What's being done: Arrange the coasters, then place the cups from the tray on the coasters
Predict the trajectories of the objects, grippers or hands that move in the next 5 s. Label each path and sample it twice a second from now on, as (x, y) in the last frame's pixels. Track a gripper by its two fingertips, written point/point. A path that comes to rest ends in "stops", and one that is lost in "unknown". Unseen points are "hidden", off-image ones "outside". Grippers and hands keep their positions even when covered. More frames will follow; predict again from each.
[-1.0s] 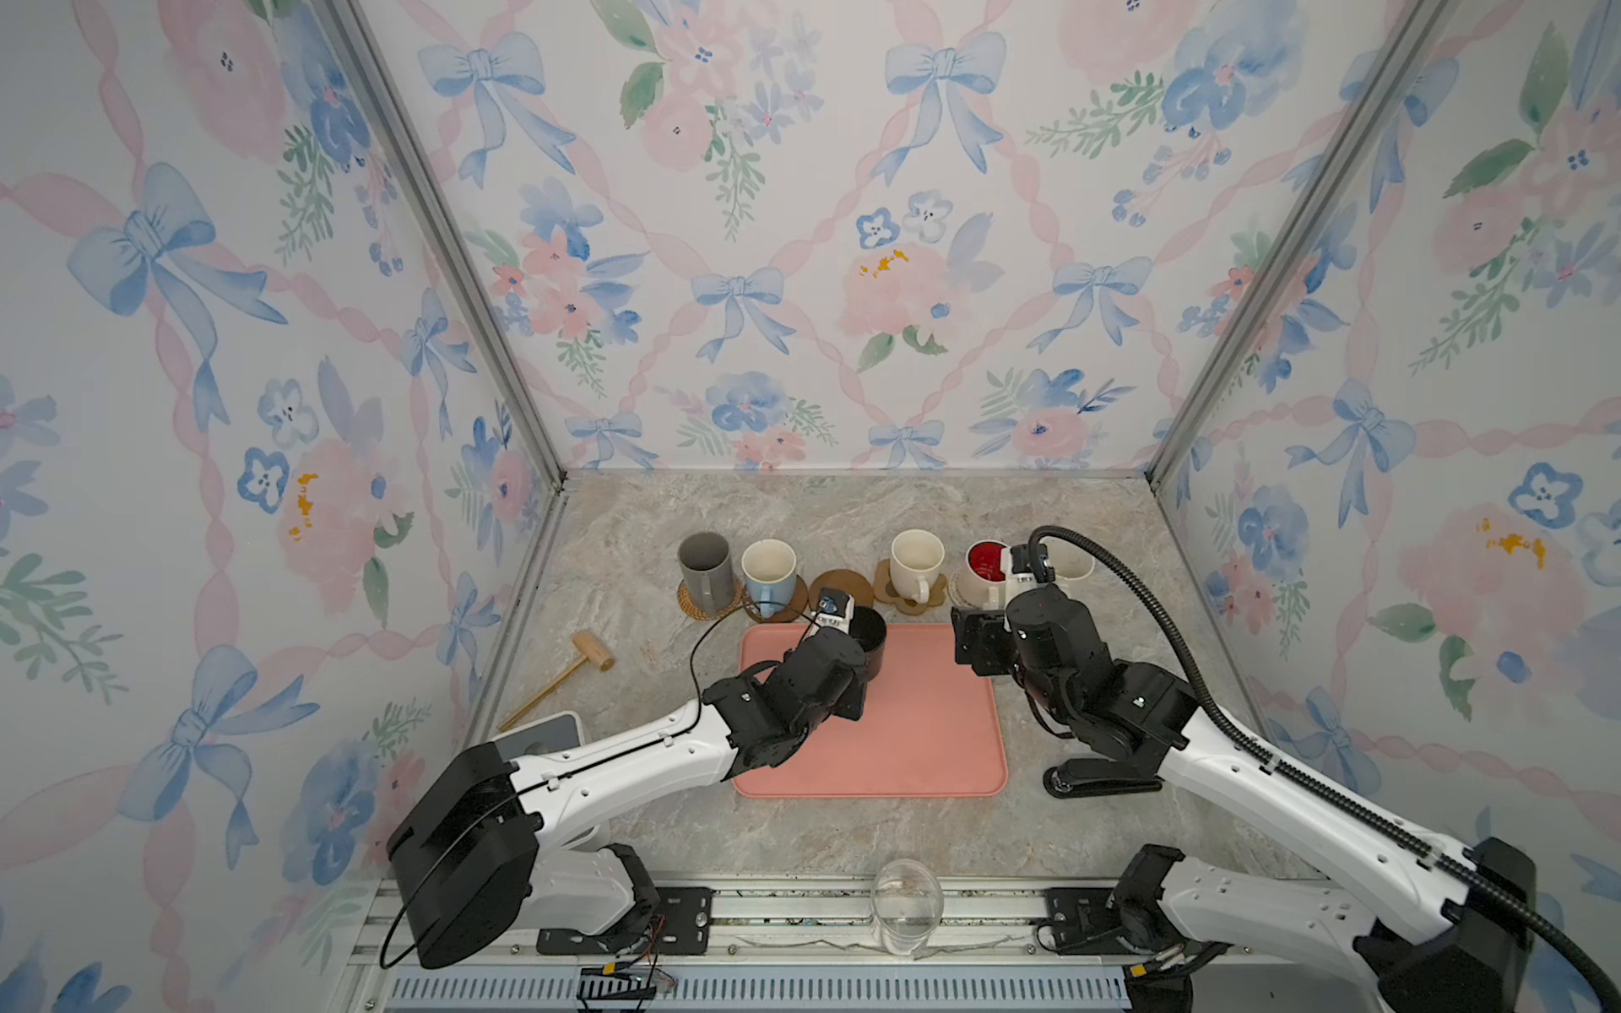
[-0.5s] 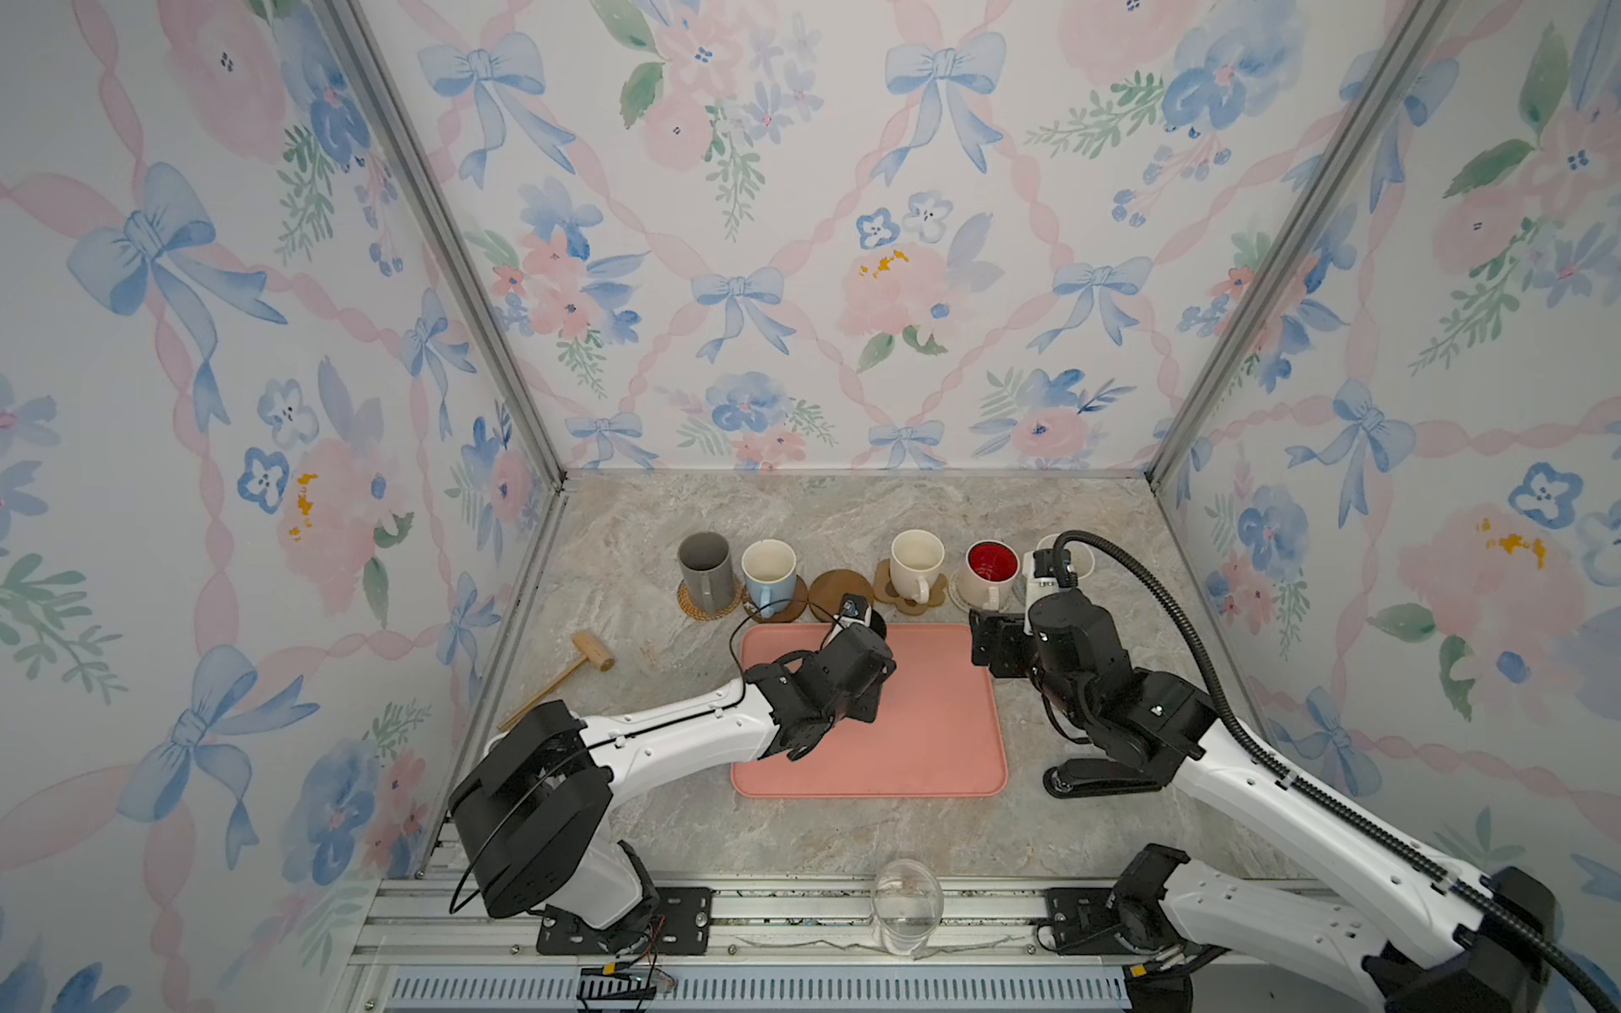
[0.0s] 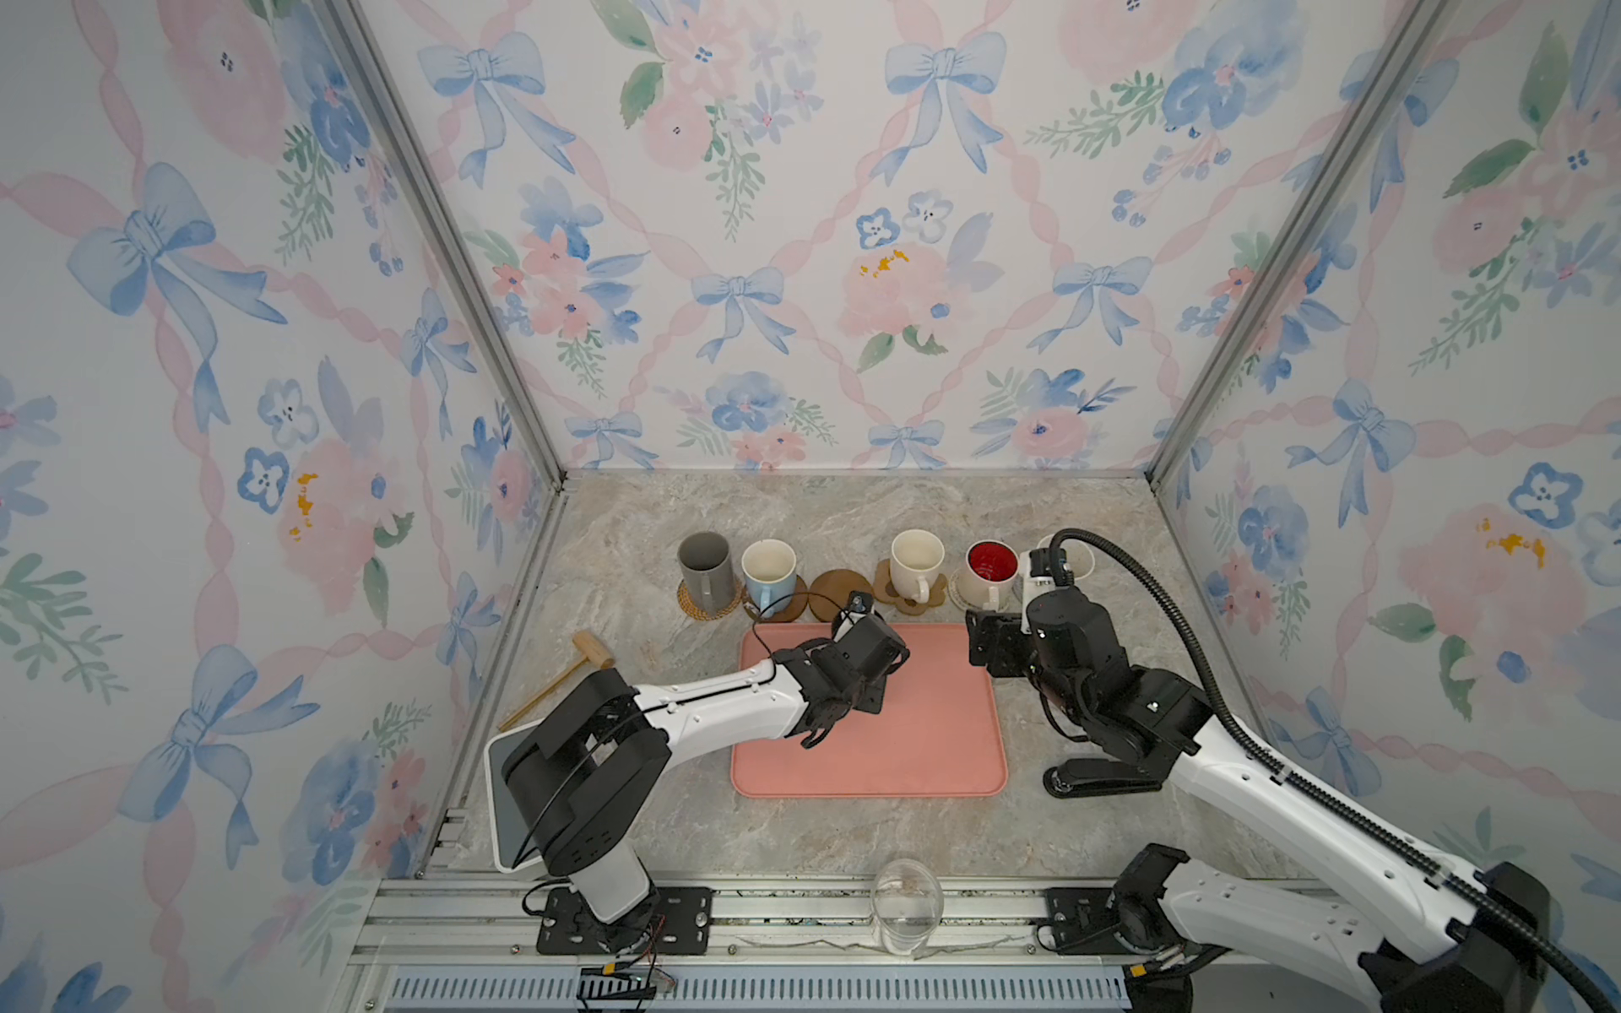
black mug: (861, 643) (861, 643) (858, 635) (855, 624) (850, 600) (845, 579) stops
robot's left gripper: (845, 668)/(871, 674) (845, 666)/(861, 670) (849, 666)/(855, 667) (841, 652)/(847, 653) (841, 628)/(847, 629) (827, 607)/(833, 607) (831, 601)/(836, 601) stops

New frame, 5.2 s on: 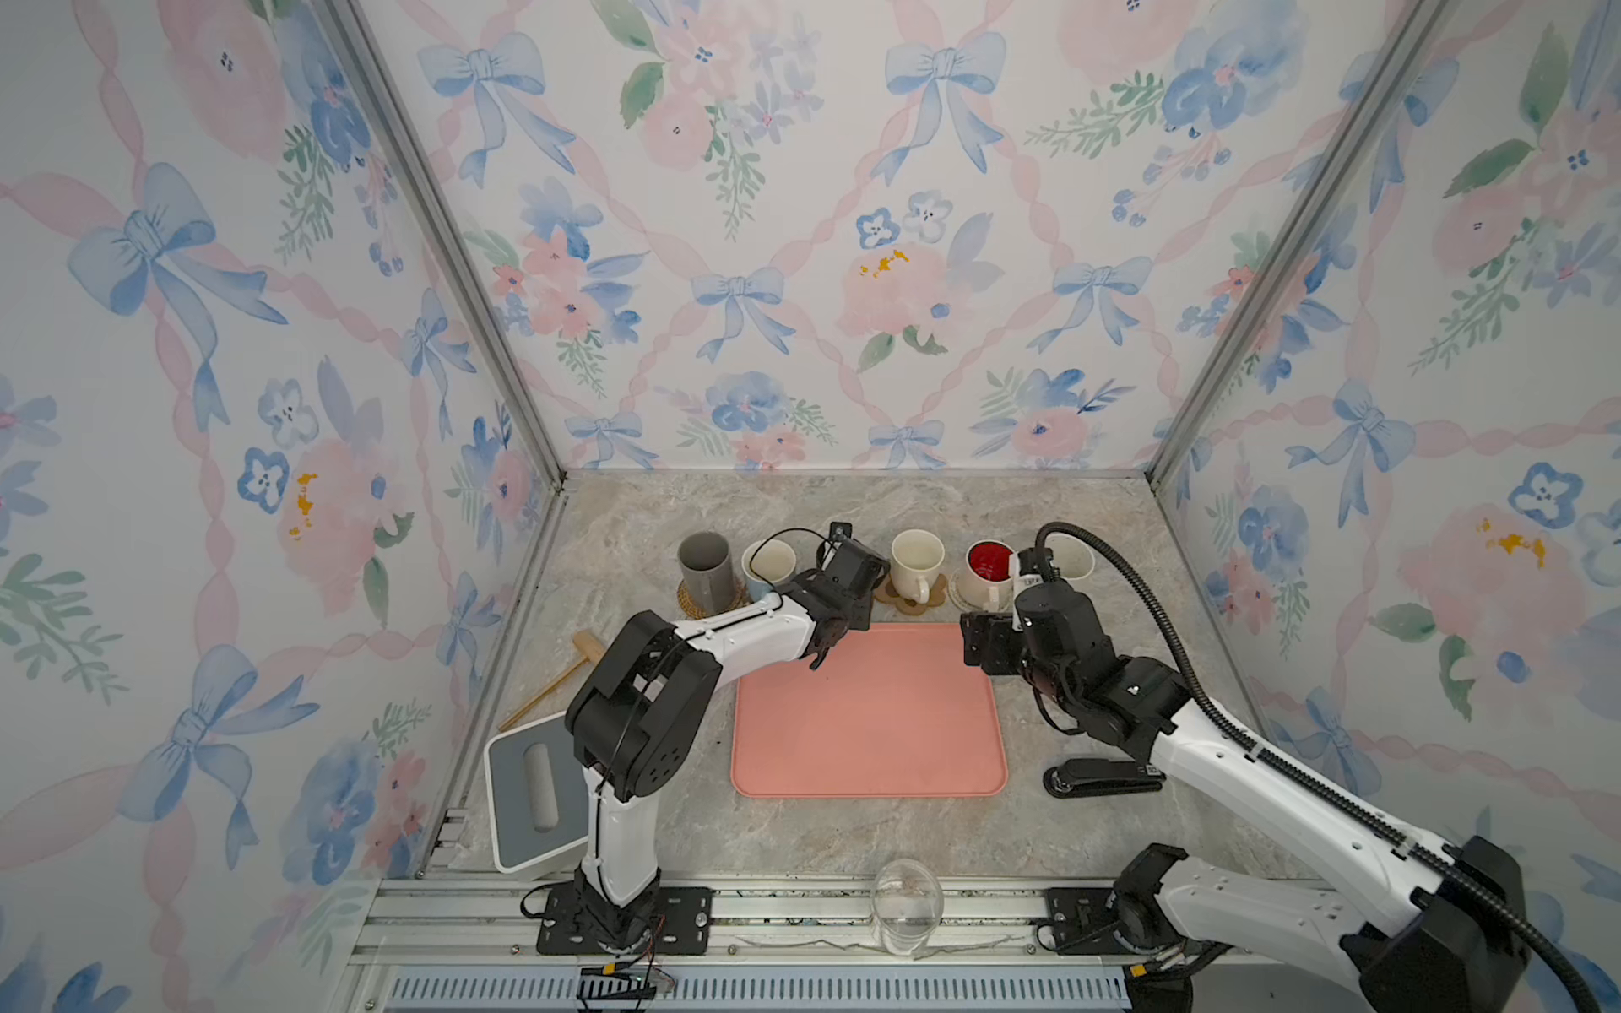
robot's left gripper: (833, 593)/(849, 595) (829, 590)/(851, 592) (831, 585)/(857, 588) (809, 586)/(837, 588) (725, 605)/(764, 606) (660, 639)/(722, 640) (621, 649)/(691, 643) (596, 658)/(664, 643) (597, 648)/(663, 637) (610, 626)/(677, 620) (617, 619)/(684, 617)
robot's right gripper: (963, 618)/(1018, 618) (962, 618)/(1018, 618) (962, 618)/(1018, 618) (960, 619)/(1016, 618) (963, 617)/(1020, 614) (997, 635)/(1064, 622) (1065, 633)/(1139, 638) (1060, 636)/(1128, 640) (1054, 620)/(1120, 625) (1050, 608)/(1112, 612) (1044, 608)/(1106, 611)

